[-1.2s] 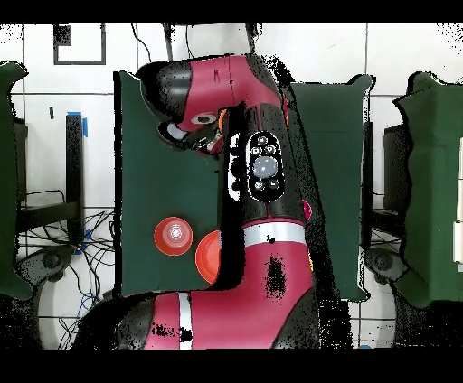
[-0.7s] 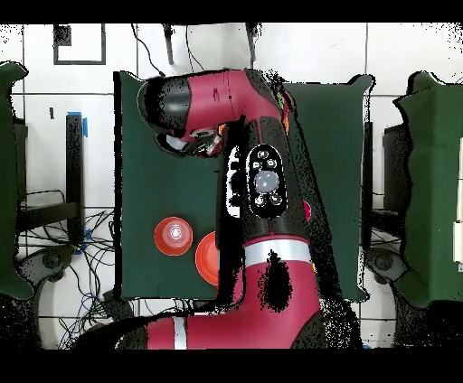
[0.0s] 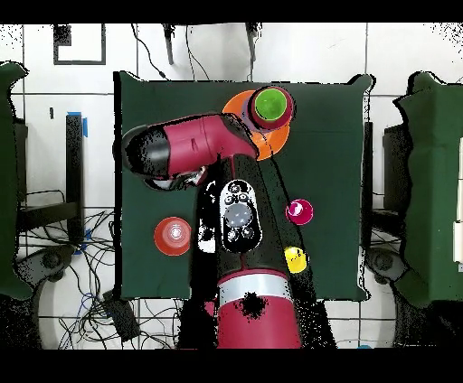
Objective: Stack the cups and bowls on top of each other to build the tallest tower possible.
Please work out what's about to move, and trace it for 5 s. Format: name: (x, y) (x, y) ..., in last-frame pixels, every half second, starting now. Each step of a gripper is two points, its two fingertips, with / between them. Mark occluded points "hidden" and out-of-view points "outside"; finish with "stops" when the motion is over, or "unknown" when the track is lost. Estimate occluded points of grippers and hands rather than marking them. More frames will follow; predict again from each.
gripper: (190, 169)/(203, 177) (186, 187)/(199, 194) (184, 196)/(196, 203) (181, 208)/(193, 215) (176, 218)/(187, 224) (169, 221)/(180, 228) (170, 218)/(181, 226) (168, 215)/(178, 223) (160, 212)/(170, 220) (161, 214)/(170, 222) (167, 220)/(177, 228)

